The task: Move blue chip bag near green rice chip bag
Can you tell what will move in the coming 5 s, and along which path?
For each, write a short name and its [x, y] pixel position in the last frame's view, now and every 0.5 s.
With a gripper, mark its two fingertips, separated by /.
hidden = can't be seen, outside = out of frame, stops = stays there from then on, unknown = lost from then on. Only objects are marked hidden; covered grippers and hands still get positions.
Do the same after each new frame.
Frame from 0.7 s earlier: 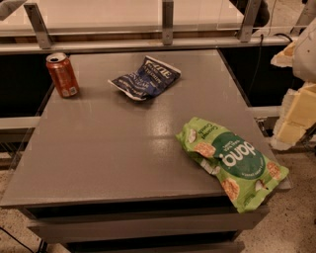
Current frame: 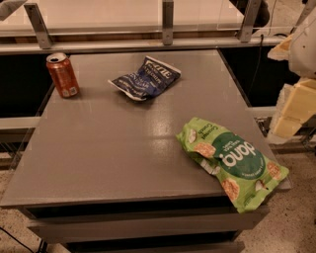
robot gripper: [274, 140]/[269, 55] [239, 117]/[234, 38] [204, 93]/[199, 20] [197, 95]/[195, 25] [190, 96]/[190, 31] [166, 93]/[178, 37] [149, 89]/[167, 43] [145, 94]/[162, 52] [142, 100]/[159, 60] [140, 103]/[156, 65] [140, 102]/[154, 67]

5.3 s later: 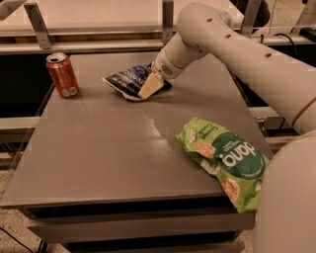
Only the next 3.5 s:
blue chip bag: [138, 82] [137, 80] [145, 73] [156, 64] [167, 63] [175, 65] [180, 65] [187, 90]
robot gripper: [141, 96]/[150, 74] [143, 92]/[149, 77] [153, 83]/[157, 70] [167, 73]/[169, 58] [180, 72]/[181, 55] [190, 74]/[190, 55] [195, 74]/[194, 54] [203, 87]/[187, 36]

